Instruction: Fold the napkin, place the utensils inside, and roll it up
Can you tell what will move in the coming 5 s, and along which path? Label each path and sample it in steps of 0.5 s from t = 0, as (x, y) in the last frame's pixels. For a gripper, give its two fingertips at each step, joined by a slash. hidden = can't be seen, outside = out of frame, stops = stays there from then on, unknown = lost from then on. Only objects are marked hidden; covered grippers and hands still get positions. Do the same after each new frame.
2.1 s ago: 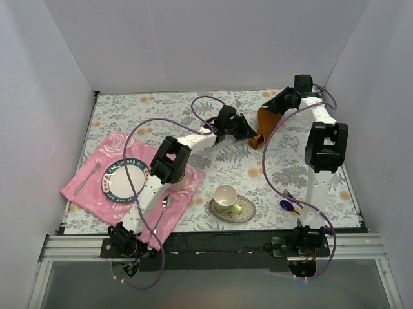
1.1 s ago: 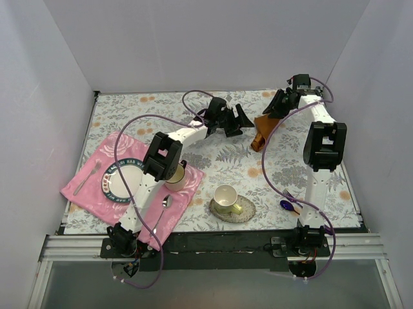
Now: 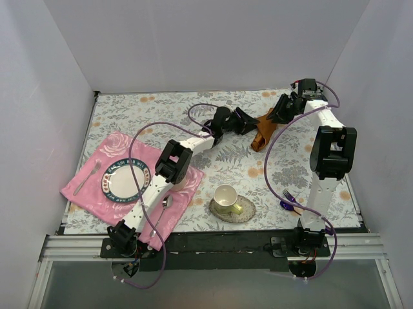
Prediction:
robot's left gripper: (257, 127)/(259, 122) (257, 124)/(258, 123) (255, 123)/(256, 122) (255, 121)/(255, 120) (255, 121)/(256, 121) (257, 125)/(258, 125) (258, 128)/(260, 124) (247, 129)/(250, 124) (245, 125)/(249, 121) (245, 128)/(250, 124) (250, 131)/(255, 128)
robot's right gripper: (268, 118)/(272, 121) (265, 119)/(269, 121) (263, 118)/(265, 119) (263, 119)/(265, 120) (265, 124)/(266, 125) (270, 128)/(271, 128) (276, 127)/(282, 131) (265, 124)/(279, 129) (268, 126)/(282, 130) (269, 130)/(279, 134) (268, 134)/(271, 135)

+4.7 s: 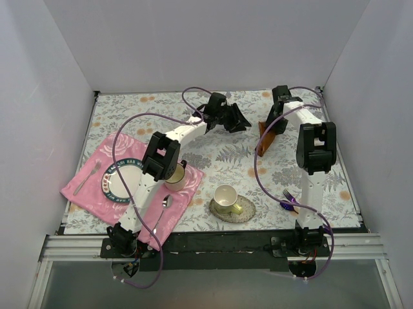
orange-brown napkin: (267, 136) (260, 136) (252, 140) (250, 140) (245, 140) (243, 140) (245, 141) (245, 142) (245, 142) (249, 143) (254, 143)
robot's left gripper: (246, 129)/(251, 126) (250, 131)/(255, 128) (250, 131)/(252, 130) (246, 133)/(249, 132) (240, 130)/(243, 128) (238, 130)/(240, 129) (240, 137)/(241, 136) (239, 140)/(241, 140) (241, 141)/(242, 141) (244, 143)/(245, 143) (248, 145)/(249, 144)
robot's right gripper: (269, 131)/(276, 134) (263, 134)/(266, 135) (251, 134)/(254, 137) (251, 131)/(257, 135) (245, 134)/(251, 138) (244, 134)/(250, 138) (245, 139)/(257, 143) (238, 147)/(252, 149) (241, 150)/(255, 151) (246, 152)/(254, 154) (254, 154)/(258, 156)

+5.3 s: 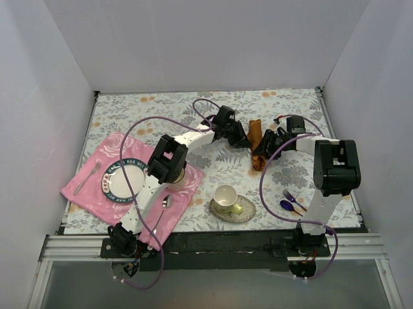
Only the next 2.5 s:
robot's left gripper: (251, 146)/(252, 146) (252, 147)/(253, 146) (250, 146)/(253, 144) (245, 139)/(249, 136) (234, 113)/(242, 107) (196, 99)/(207, 86)
robot's right gripper: (252, 153)/(258, 156) (256, 152)/(267, 155) (256, 143)/(267, 145) (258, 136)/(270, 138) (254, 121)/(273, 121) (266, 141)/(286, 138)

